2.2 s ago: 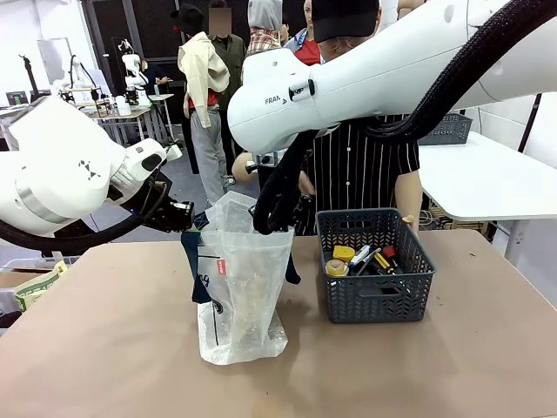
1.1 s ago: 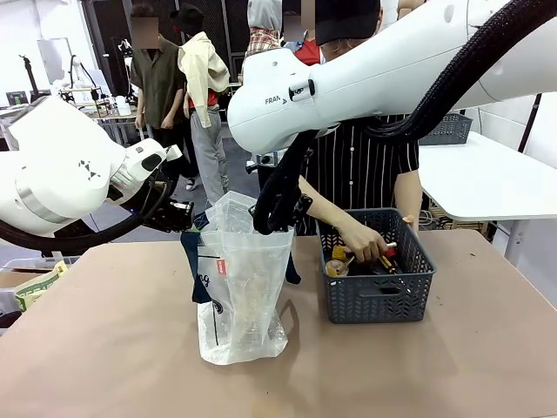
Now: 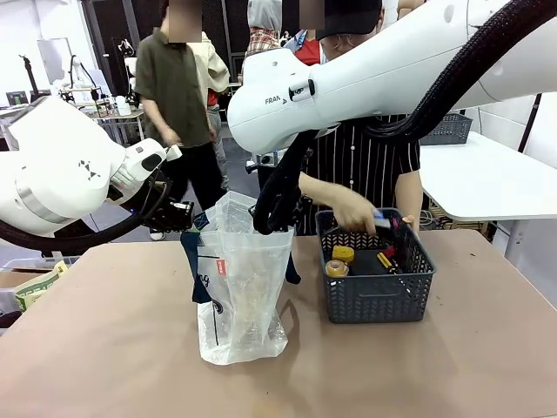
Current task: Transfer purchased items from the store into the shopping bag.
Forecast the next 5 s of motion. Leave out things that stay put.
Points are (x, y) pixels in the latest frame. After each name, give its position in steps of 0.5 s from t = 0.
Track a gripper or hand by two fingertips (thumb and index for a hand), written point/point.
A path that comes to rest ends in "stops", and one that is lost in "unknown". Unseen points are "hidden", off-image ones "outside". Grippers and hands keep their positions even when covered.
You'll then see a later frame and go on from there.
white marker with blue cap: (366, 214) (302, 161) (240, 161) (238, 194) (245, 258) (247, 305) hidden hidden hidden hidden hidden
white marker with red cap: (379, 223) (315, 165) (242, 168) (238, 208) (246, 267) (249, 311) hidden hidden hidden hidden hidden
black and gray hand tool: (366, 229) (319, 172) (241, 180) (223, 195) (233, 244) (239, 300) hidden hidden hidden hidden hidden
yellow and black screwdriver: (390, 268) (390, 268) (390, 268) (390, 268) (390, 268) (390, 268) (390, 268) (390, 268) (383, 277) (350, 215) hidden
hand on the left: (377, 219)/(372, 235) (310, 164)/(312, 179) (242, 162)/(234, 176) (243, 197)/(225, 214) (246, 240)/(231, 247) (281, 223)/(268, 230) (340, 215)/(343, 226) (368, 261)/(387, 273) (355, 268)/(381, 280) (346, 209)/(340, 219) (310, 202)/(303, 215)

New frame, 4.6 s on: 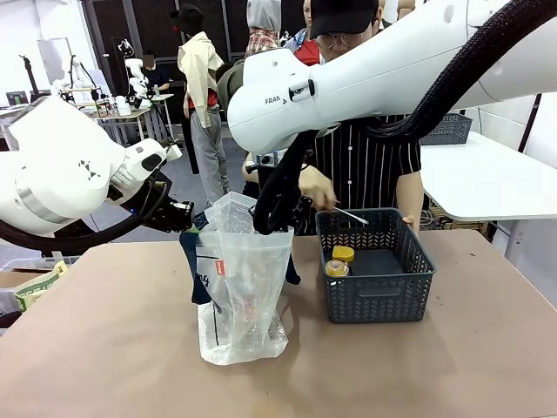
yellow tape measure: (343, 254) (343, 254) (343, 254) (343, 254) (344, 253) (346, 251) (340, 256) (341, 240) (346, 214) hidden (241, 192)
yellowish tape roll: (337, 269) (337, 269) (337, 269) (337, 269) (339, 269) (342, 271) (341, 272) (346, 252) (353, 225) hidden (241, 203)
hand on the left: (334, 201)/(330, 212) (304, 202)/(297, 215) (274, 203)/(264, 218) (290, 213)/(288, 224) (341, 235)/(356, 240) (341, 248)/(356, 257) (335, 258)/(356, 268) (336, 247)/(359, 254) (330, 212)/(351, 216) (285, 183)/(288, 189) (251, 201)/(231, 198)

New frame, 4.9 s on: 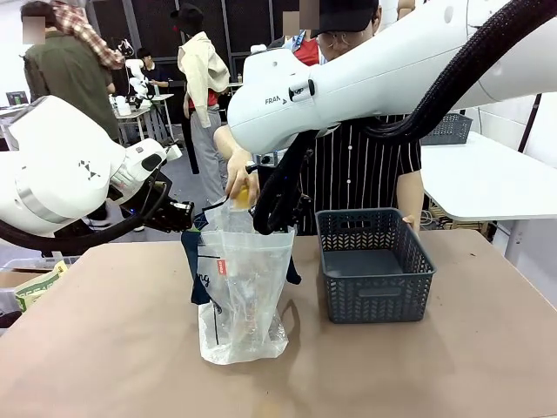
gray plastic basket: (374, 266) (374, 266) (374, 266) (374, 254) (392, 223) (432, 193) (455, 171) (466, 161) (481, 163) (497, 168) (502, 170)
hand on the left: (251, 202)/(231, 198) (252, 196)/(234, 197) (280, 201)/(273, 210) (322, 201)/(316, 226) (340, 185)/(339, 198) (373, 170)/(389, 178) (404, 155)/(429, 161) (425, 147)/(452, 153) (446, 150)/(472, 157) (468, 155)/(492, 164) (474, 159)/(498, 169)
hand on the right: (404, 219)/(414, 239) (404, 219)/(414, 239) (404, 219)/(414, 239) (403, 209)/(411, 228) (407, 181)/(411, 199) (416, 156)/(425, 172) (422, 144)/(435, 155) (426, 142)/(440, 150) (439, 143)/(452, 152) (456, 145)/(465, 155) (462, 145)/(470, 157)
robot's left gripper: (197, 237)/(196, 237) (197, 237)/(196, 237) (197, 237)/(196, 237) (197, 237)/(196, 237) (197, 237)/(196, 237) (197, 237)/(196, 237) (197, 237)/(196, 237) (197, 237)/(196, 237) (197, 237)/(197, 237) (208, 231)/(208, 231) (227, 226)/(227, 227)
robot's right gripper: (284, 245)/(283, 245) (284, 245)/(283, 245) (284, 245)/(283, 245) (284, 245)/(283, 245) (284, 245)/(283, 245) (284, 245)/(283, 245) (284, 245)/(283, 245) (284, 245)/(283, 245) (284, 245)/(283, 245) (267, 245)/(266, 245) (252, 244)/(251, 244)

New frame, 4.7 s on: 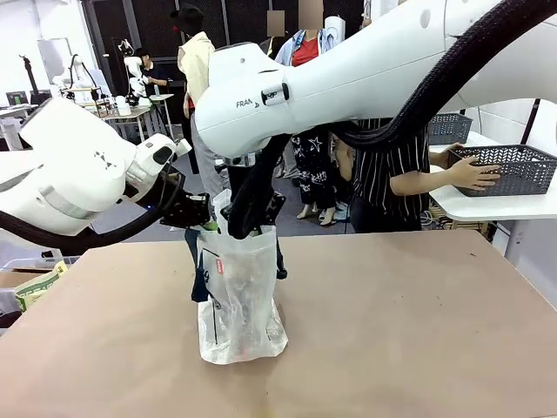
gray plastic basket: (440, 129) (440, 129) (440, 129) (440, 129) (440, 129) (440, 129) (440, 129) (441, 129) (447, 128) (462, 132) (472, 145)
hand on the left: (477, 158)/(500, 166) (473, 161)/(497, 171) (468, 164)/(493, 176) stops
hand on the right: (462, 145)/(470, 157) (462, 145)/(470, 157) (461, 145)/(469, 158) (461, 145)/(469, 159) (461, 145)/(469, 159) (453, 147)/(460, 158) (424, 139)/(431, 148) (413, 130)/(419, 138) (420, 127)/(426, 136) (433, 126)/(436, 141) (441, 134)/(440, 153)
robot's left gripper: (217, 230)/(217, 230) (226, 224)/(226, 224) (233, 224)/(233, 224) (238, 217)/(230, 226) (241, 214)/(233, 225) (246, 217)/(238, 228) (248, 218)/(239, 229) (247, 217)/(235, 231) (247, 219)/(234, 233) (245, 222)/(233, 236) (239, 220)/(228, 235)
robot's right gripper: (258, 244)/(257, 245) (249, 243)/(248, 243) (239, 244)/(238, 244) (236, 243)/(235, 244) (235, 243)/(234, 243) (231, 245)/(230, 245) (231, 244)/(230, 245) (229, 244)/(228, 245) (229, 246)/(228, 246) stops

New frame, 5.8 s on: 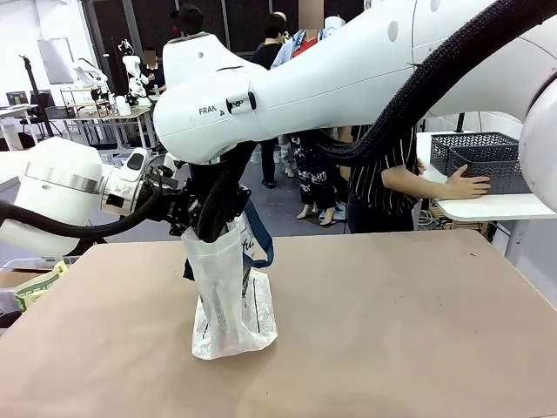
robot's left gripper: (233, 214)/(225, 231) (227, 208)/(221, 226) (227, 210)/(222, 228) (224, 212)/(220, 229) (223, 211)/(220, 228) (232, 211)/(229, 228) (241, 214)/(238, 232) (242, 213)/(240, 231) (243, 213)/(241, 231) (245, 213)/(245, 222) (244, 215)/(244, 215)

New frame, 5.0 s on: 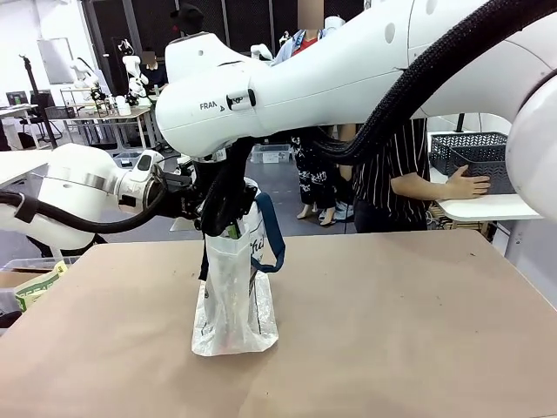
robot's left gripper: (244, 215)/(244, 215) (243, 215)/(243, 216) (246, 213)/(246, 214) (244, 215)/(244, 215) (241, 214)/(241, 214) (233, 208)/(233, 208) (228, 205)/(228, 206) (232, 205)/(231, 207) (229, 199)/(227, 213) (226, 197)/(223, 212) (229, 186)/(224, 200)

